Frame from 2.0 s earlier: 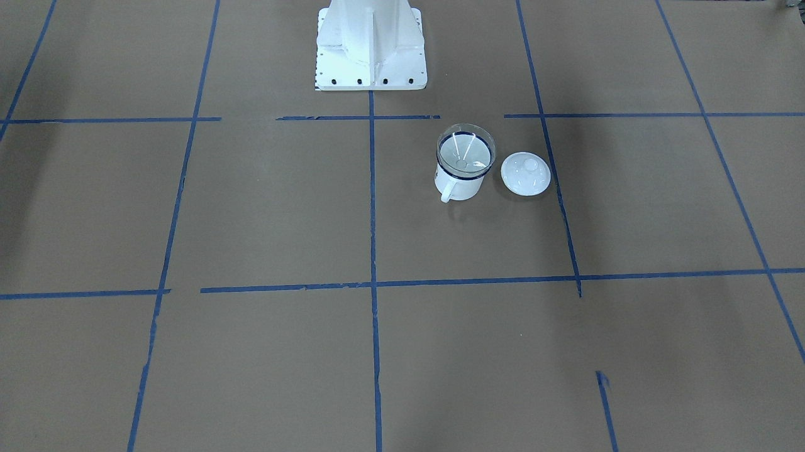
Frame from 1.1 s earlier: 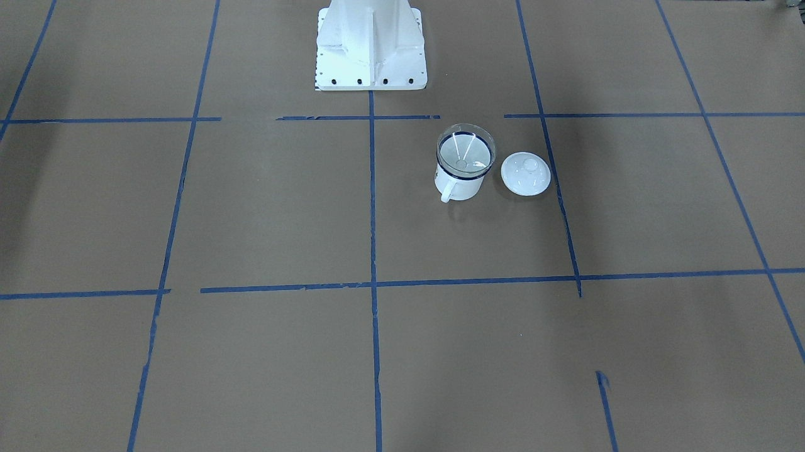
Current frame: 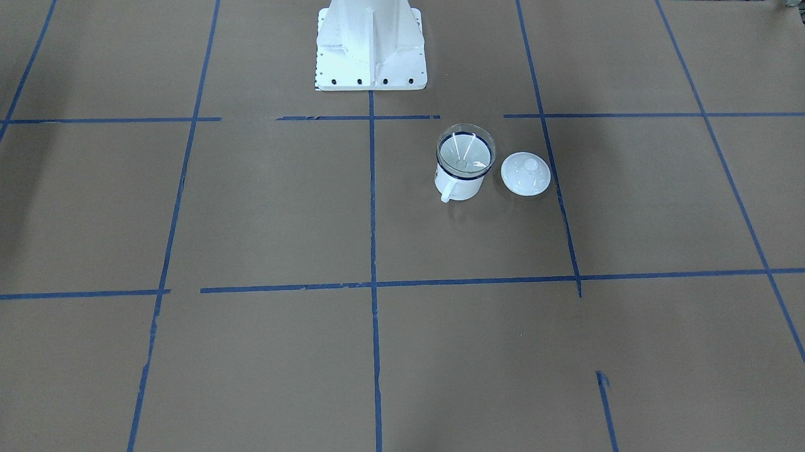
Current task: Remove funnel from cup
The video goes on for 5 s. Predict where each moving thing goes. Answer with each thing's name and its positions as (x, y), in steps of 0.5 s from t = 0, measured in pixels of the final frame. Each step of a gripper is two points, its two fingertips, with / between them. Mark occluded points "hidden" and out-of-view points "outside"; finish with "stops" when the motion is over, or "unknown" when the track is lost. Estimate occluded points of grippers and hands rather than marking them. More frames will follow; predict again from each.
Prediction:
clear plastic funnel: (465, 156) (465, 156) (465, 156) (465, 156) (465, 156) (465, 156) (474, 166) (490, 187) (506, 207) (519, 266) (530, 345)
robot's left gripper: outside (733, 176)/(692, 182) (591, 172)/(550, 188) (490, 153)/(452, 174) (466, 145)/(431, 166) (456, 152)/(437, 163) (444, 156)/(443, 157) (452, 135)/(450, 136) (490, 175)/(488, 176) (511, 301)/(511, 302) (527, 351)/(526, 352)

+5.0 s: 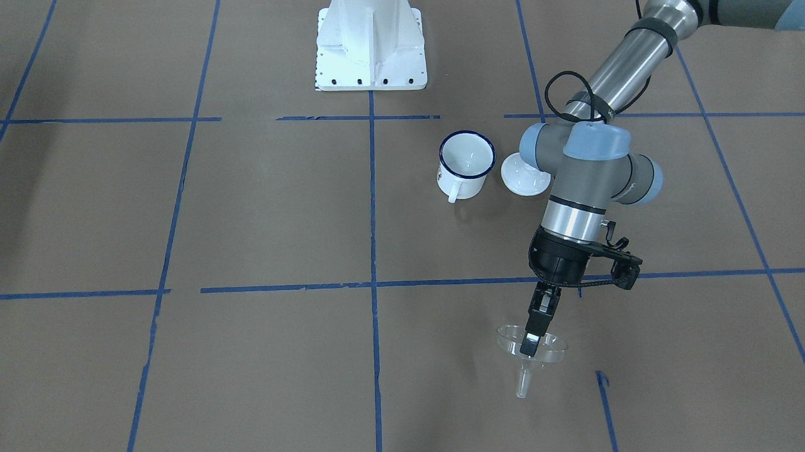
clear plastic funnel: (531, 350) (517, 345) (507, 338) (501, 330) (495, 322) stops
robot's left gripper: (526, 352)/(526, 353) (515, 354)/(515, 354) (496, 328)/(496, 328) (493, 318)/(492, 319) (507, 292)/(498, 301) (555, 211)/(530, 224) (584, 171)/(553, 192) (565, 171)/(534, 192) (540, 160)/(511, 178) (533, 157)/(509, 171) (541, 153)/(519, 167)

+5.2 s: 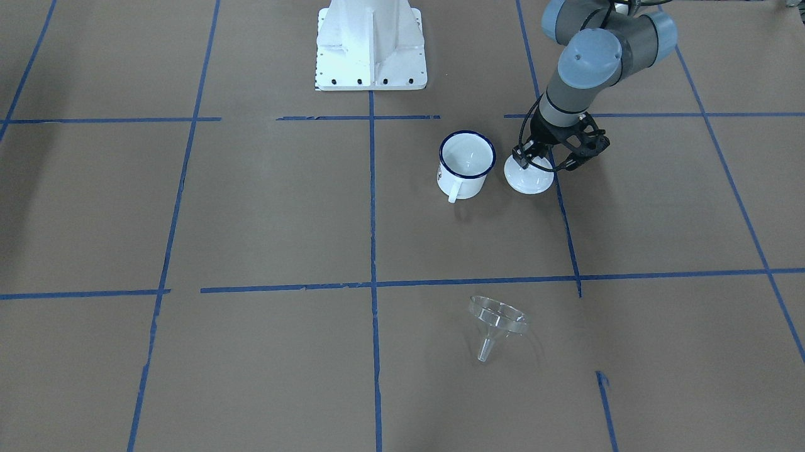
white round lid: (528, 172) (529, 172) (529, 172) (530, 172) (530, 172) (531, 166) (526, 160) (505, 157) (485, 154) (476, 153) (473, 152)
robot's left gripper: (541, 154)/(521, 166) (537, 157)/(524, 165) (539, 158)/(524, 167) (543, 162)/(528, 172) (541, 164)/(530, 171) (548, 152)/(537, 161) (542, 147)/(530, 157) (509, 144)/(497, 155) (493, 141)/(481, 152) (486, 141)/(474, 152) (485, 142)/(474, 152)

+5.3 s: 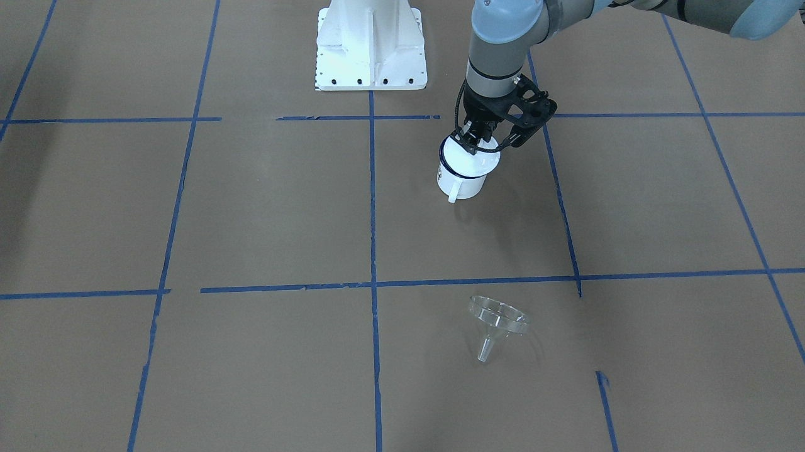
robot's left gripper: (484, 140)/(472, 151) (483, 140)/(471, 150) (488, 134)/(467, 153) (493, 129)/(463, 156) (496, 129)/(465, 155) (531, 143)/(492, 166) (643, 172)/(595, 189) (790, 171)/(733, 176) outside outside outside

